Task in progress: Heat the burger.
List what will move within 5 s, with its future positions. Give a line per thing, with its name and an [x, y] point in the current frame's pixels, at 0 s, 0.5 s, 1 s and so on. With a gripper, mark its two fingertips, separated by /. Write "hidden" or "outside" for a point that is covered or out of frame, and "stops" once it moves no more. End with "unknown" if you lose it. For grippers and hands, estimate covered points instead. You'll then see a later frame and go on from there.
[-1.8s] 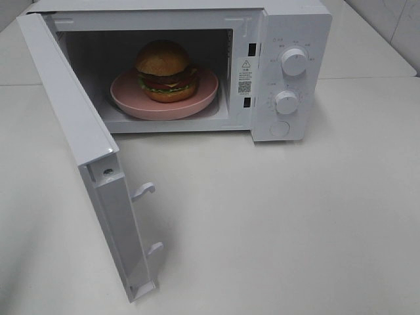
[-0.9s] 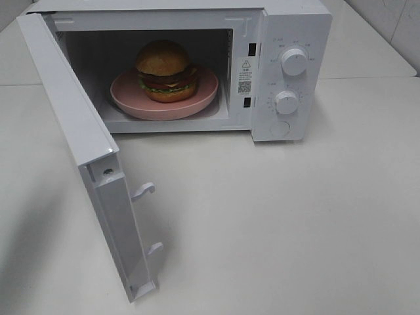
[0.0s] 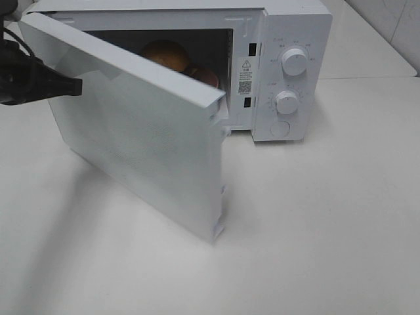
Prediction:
white microwave door: [132, 119] [152, 83] [152, 80] stops
left gripper: [81, 87]/[54, 76] [134, 88]/[108, 77] [202, 92]/[178, 78] [253, 84]/[227, 71] [242, 67]/[210, 64] [220, 53]/[183, 61] [150, 49]/[113, 76] [108, 47]/[71, 85] outside outside outside

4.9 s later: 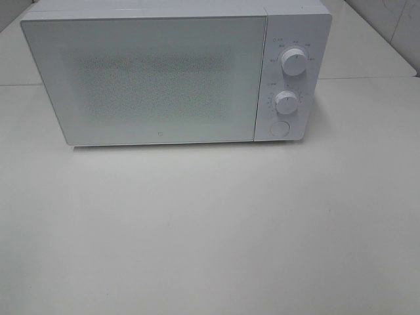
right gripper: outside outside outside outside outside outside outside [394, 64]/[419, 59] [368, 78]/[394, 73] [330, 96]/[357, 94] [292, 114]/[319, 115]

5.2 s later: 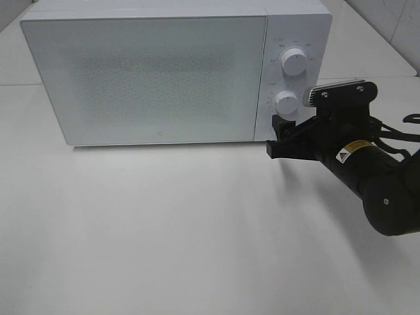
right gripper: [276, 121]/[304, 124] [273, 105]/[304, 107] [274, 101]/[304, 102] [272, 103]/[303, 103] [270, 104]/[300, 104] [271, 105]/[297, 106] [274, 101]/[296, 108] [276, 97]/[294, 110] [282, 94]/[288, 114] [284, 92]/[284, 117] [275, 103]/[279, 125]

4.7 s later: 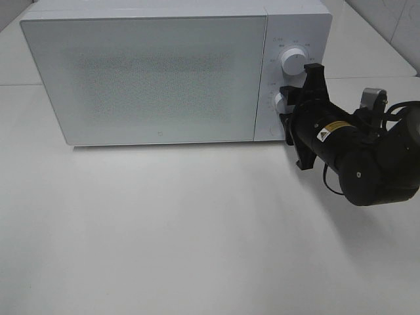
right gripper: [283, 91]/[283, 117] [269, 111]/[276, 131] [255, 131]/[268, 146] [260, 140]/[276, 153] [265, 148]/[285, 160] [353, 139]/[400, 130] [417, 139]/[419, 131] outside outside outside outside

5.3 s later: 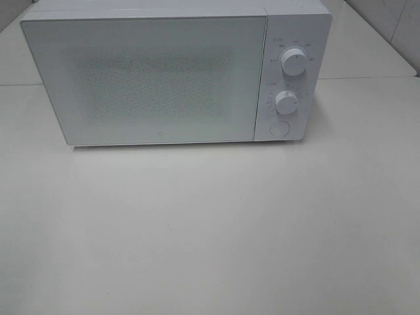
right gripper: outside outside outside outside outside outside outside outside outside [321, 124]/[336, 108] [311, 119]/[323, 100]

